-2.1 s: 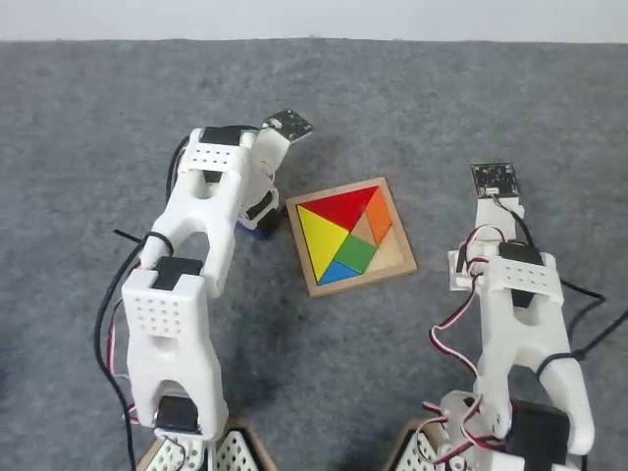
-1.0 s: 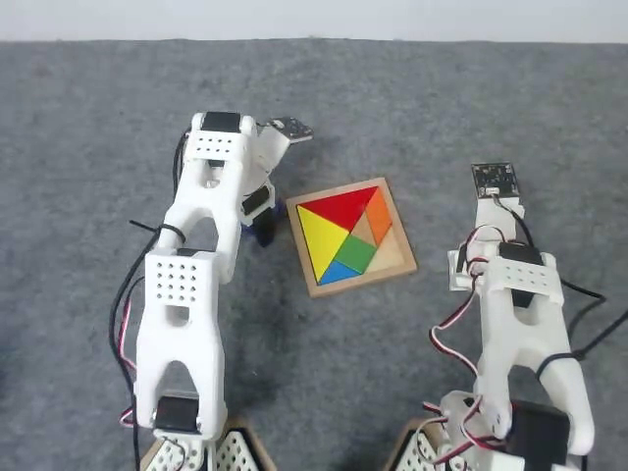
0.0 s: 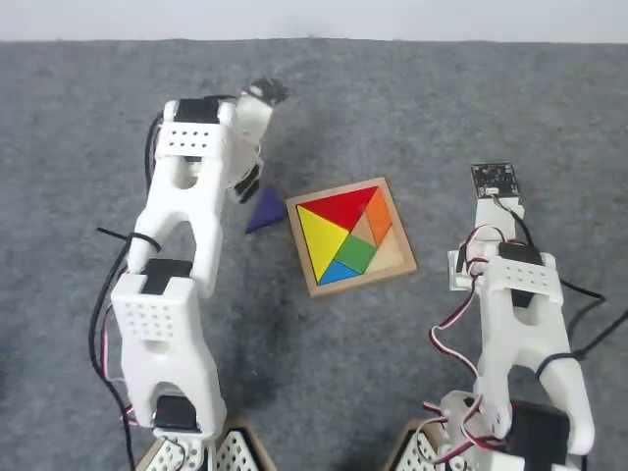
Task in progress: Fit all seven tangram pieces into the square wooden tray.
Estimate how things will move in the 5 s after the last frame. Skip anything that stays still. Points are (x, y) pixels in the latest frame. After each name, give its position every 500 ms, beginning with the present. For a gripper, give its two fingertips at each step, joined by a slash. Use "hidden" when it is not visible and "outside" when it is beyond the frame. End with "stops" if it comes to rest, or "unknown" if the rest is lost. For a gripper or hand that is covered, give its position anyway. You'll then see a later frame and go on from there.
purple triangle tangram piece: (267, 210) (265, 211) (241, 244) (217, 278) (215, 279) (214, 279) (213, 279) hidden (206, 277) (201, 269) hidden
left gripper: (232, 184)/(242, 198) (258, 186)/(292, 190) (233, 218)/(260, 232) (208, 249)/(227, 273) (193, 246)/(216, 268) (202, 255)/(226, 281) (207, 266)/(232, 294) (200, 276)/(228, 309) (201, 269)/(228, 301) (210, 251)/(228, 269) (282, 232)/(301, 248)
right gripper: (488, 263)/(465, 264) (488, 263)/(465, 264) (488, 263)/(465, 264) (488, 263)/(465, 264) (488, 263)/(465, 264) (488, 263)/(465, 264) (488, 263)/(465, 264) (488, 263)/(465, 264) (488, 263)/(465, 264) (495, 265)/(472, 265) (531, 276)/(509, 271)

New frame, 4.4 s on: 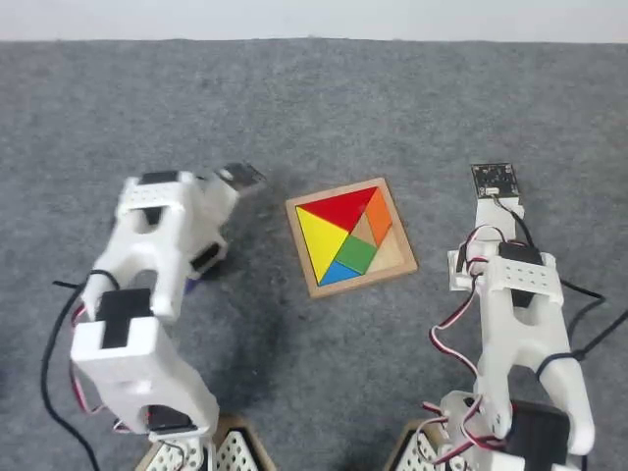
purple triangle tangram piece: (201, 269) hidden hidden (382, 241) (385, 245) (389, 248) (381, 243) (381, 244) (382, 245) stops
left gripper: (195, 255)/(213, 274) (267, 236)/(286, 252) (339, 217)/(359, 231) (366, 225)/(387, 240) (381, 230)/(402, 245) (382, 231)/(403, 246) (369, 222)/(391, 235) (370, 222)/(391, 237) (373, 224)/(391, 242) (375, 223)/(387, 244) (378, 221)/(386, 243)
right gripper: (488, 263)/(465, 264) (524, 274)/(502, 270) (559, 286)/(539, 276) (572, 293)/(552, 282) stops

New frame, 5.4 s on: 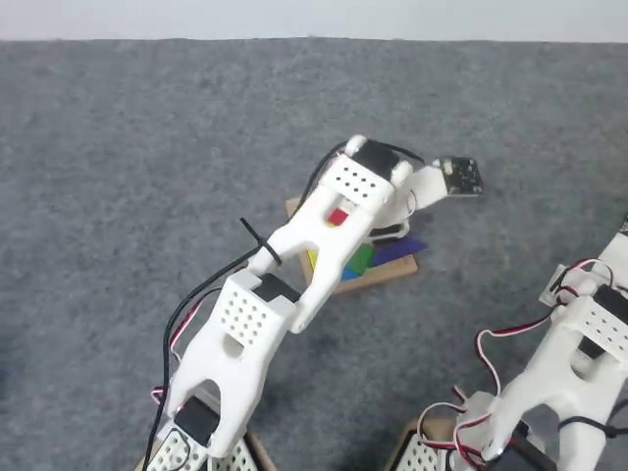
left gripper: (379, 218)/(386, 239) (379, 217)/(390, 237) (380, 215)/(395, 234) (381, 213)/(402, 234) (384, 210)/(406, 235) (386, 208)/(409, 235) (392, 231)/(418, 256) (398, 259)/(429, 284) (382, 219)/(409, 242) (286, 222)/(320, 240) (210, 251)/(249, 262)
right gripper: (574, 292)/(554, 281) (574, 292)/(554, 281) (574, 292)/(554, 281) (574, 292)/(554, 281) outside outside outside outside (599, 259)/(575, 248) (506, 237)/(483, 234) (432, 227)/(409, 230)

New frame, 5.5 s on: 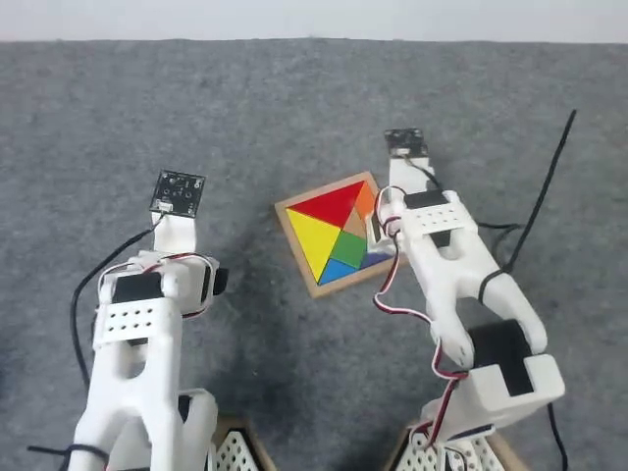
purple triangle tangram piece: (383, 248) (381, 250) (379, 252) (377, 253) (365, 263) (359, 268) hidden hidden hidden (376, 297) (376, 295)
right gripper: (410, 235)/(388, 239) (412, 238)/(390, 239) (415, 240)/(393, 239) (417, 242)/(395, 239) (403, 249)/(382, 246) (398, 251)/(375, 251) (376, 268)/(354, 275) (363, 288)/(342, 298) (362, 288)/(340, 297) (363, 269)/(340, 279) (380, 277)/(357, 286)

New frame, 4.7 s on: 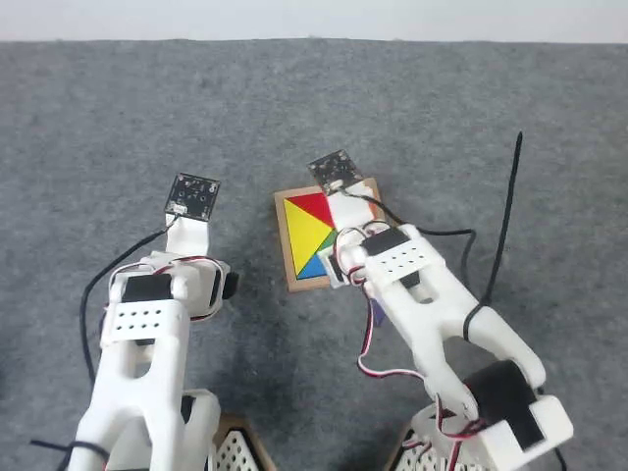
purple triangle tangram piece: (376, 297) (377, 294) hidden hidden (375, 273) (387, 243) hidden hidden (402, 233) (398, 229) (391, 231)
right gripper: (365, 260)/(342, 269) (390, 288)/(367, 297) (383, 296)/(361, 305) (389, 297)/(366, 304) (396, 289)/(373, 295) (410, 266)/(386, 270) (399, 254)/(376, 258) (434, 239)/(410, 241) (450, 230)/(424, 231) (430, 230)/(407, 233) (413, 224)/(390, 228)

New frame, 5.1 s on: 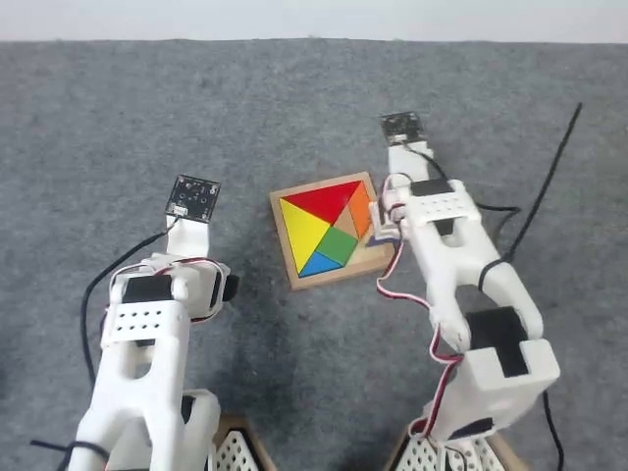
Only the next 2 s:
purple triangle tangram piece: (390, 232) (372, 245) (369, 247) stops
left gripper: (193, 279)/(234, 288) (193, 279)/(234, 288) (198, 285)/(237, 295) (203, 294)/(241, 303) (209, 302)/(245, 310)
right gripper: (409, 223)/(387, 227) (388, 235)/(365, 241) (404, 256)/(379, 261) (430, 278)/(402, 282) (456, 301)/(425, 303)

